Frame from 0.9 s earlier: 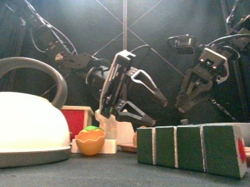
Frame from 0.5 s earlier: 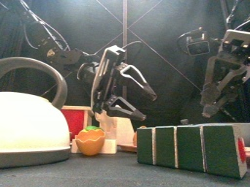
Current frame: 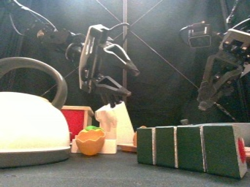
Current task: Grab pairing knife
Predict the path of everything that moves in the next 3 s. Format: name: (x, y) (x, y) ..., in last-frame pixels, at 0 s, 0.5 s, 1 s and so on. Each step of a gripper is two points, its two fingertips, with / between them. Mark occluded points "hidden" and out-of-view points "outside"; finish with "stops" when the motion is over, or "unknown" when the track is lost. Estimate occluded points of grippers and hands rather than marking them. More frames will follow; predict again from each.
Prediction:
robot's left gripper: (126, 92)/(134, 68) (108, 78)/(117, 62) (102, 79)/(111, 69) (106, 90)/(114, 86) (104, 97)/(114, 93) stops
robot's right gripper: (205, 93)/(206, 103) (176, 88)/(181, 95) (157, 91)/(169, 95) (150, 100)/(163, 104) (150, 102)/(163, 105) stops

